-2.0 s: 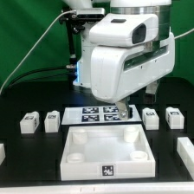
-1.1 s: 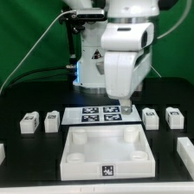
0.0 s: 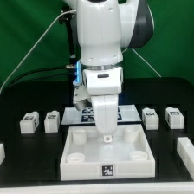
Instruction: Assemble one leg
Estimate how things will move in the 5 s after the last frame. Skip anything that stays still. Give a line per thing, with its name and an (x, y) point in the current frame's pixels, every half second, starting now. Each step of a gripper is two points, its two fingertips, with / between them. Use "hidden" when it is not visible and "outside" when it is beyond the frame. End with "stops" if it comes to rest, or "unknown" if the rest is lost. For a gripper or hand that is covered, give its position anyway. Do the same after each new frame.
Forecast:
white square tabletop: (107, 151) (107, 149) (107, 150) (124, 157) (137, 162) (142, 163) stops
gripper: (107, 140)/(106, 126) (107, 134)/(106, 132) (107, 133)/(106, 132) (110, 135)/(110, 134) (138, 145)/(138, 144) (138, 146)/(138, 145) (140, 152)/(136, 139) (140, 153)/(135, 139) (140, 148)/(139, 134) (162, 120)/(175, 110) (164, 119)/(191, 111)

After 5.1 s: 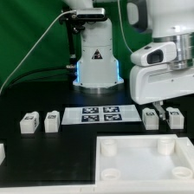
white table leg with tags: (175, 118) (175, 118) (175, 118) (175, 118) (175, 118) (175, 118) (176, 118) (176, 118) (173, 93) (168, 84) (163, 80)
gripper: (167, 119)/outside (172, 116)/outside (167, 114)/outside (167, 116)/outside (167, 120)/(192, 118) (168, 120)/(190, 118) (173, 120)/(185, 119) (173, 120)/(185, 119) (168, 97)/(182, 95) (166, 81)/(180, 79) (156, 69)/(173, 65)

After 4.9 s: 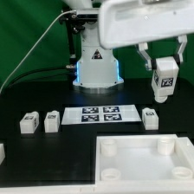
white table leg with tags: (165, 79) (157, 86) (163, 97) (179, 121) (181, 140) (184, 146) (184, 153) stops
gripper: (156, 68)/(173, 64) (147, 72)/(165, 70) (149, 77)/(169, 75) (171, 109)/(191, 106) (169, 125)/(189, 121) (171, 129)/(191, 126) (172, 138)/(191, 135) (170, 140)/(192, 137) (160, 143)/outside (160, 143)/outside (167, 148)/outside

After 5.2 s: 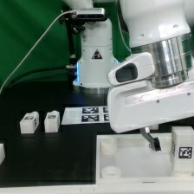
white table leg with tags: (184, 153) (184, 153) (182, 153) (181, 153) (182, 154) (183, 155) (184, 156) (184, 156) (182, 156) (182, 156) (183, 157)
gripper: (162, 149)/outside (161, 142)/outside (160, 143)/outside (170, 139)/(190, 138) (181, 138)/outside (183, 138)/(192, 148) (168, 140)/outside (160, 148)/outside (171, 146)/(192, 144) (174, 141)/(189, 148) (175, 141)/(183, 152)

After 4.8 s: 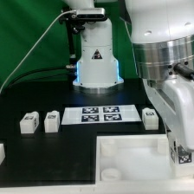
gripper: (175, 142)/(182, 151) (173, 140)/outside (166, 145)/outside (158, 151)/outside (171, 149)/(191, 150) (175, 146)/(184, 155) (181, 144)/(186, 156) (179, 137)/outside (171, 144)/outside (169, 154)/outside (176, 154)/outside

